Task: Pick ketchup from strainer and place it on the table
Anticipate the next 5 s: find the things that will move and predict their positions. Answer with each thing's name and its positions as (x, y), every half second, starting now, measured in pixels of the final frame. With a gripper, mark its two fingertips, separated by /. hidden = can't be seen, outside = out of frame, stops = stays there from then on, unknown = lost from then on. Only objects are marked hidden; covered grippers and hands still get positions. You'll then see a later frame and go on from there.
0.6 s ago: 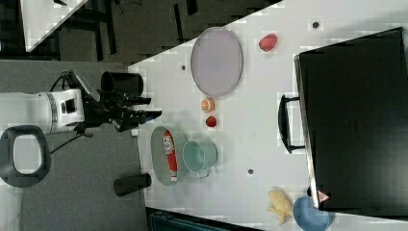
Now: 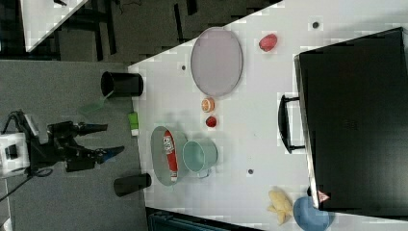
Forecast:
red ketchup bottle: (170, 154) (170, 154) (170, 154) (170, 154) (170, 154) (170, 154) (169, 154) (168, 154) (134, 150) (124, 131) (153, 119)
black robot gripper: (107, 127)/(124, 148) (118, 135)/(131, 149) (129, 144)/(139, 150) (140, 152)/(146, 151) (159, 156)/(166, 155) (169, 157)/(175, 156) (168, 154)/(174, 153) (168, 151)/(173, 151) (135, 148)/(142, 146) (127, 129)/(134, 128) (156, 117)/(163, 116)

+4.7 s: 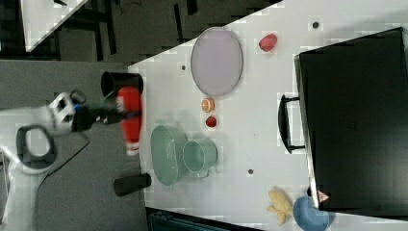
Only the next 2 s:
red ketchup bottle: (130, 117) (171, 120) (211, 122) (237, 124) (243, 126)
black robot gripper: (133, 115)/(141, 114) (174, 119)/(181, 118) (214, 122)/(221, 122) (238, 127)/(245, 126) (243, 132)/(249, 132)

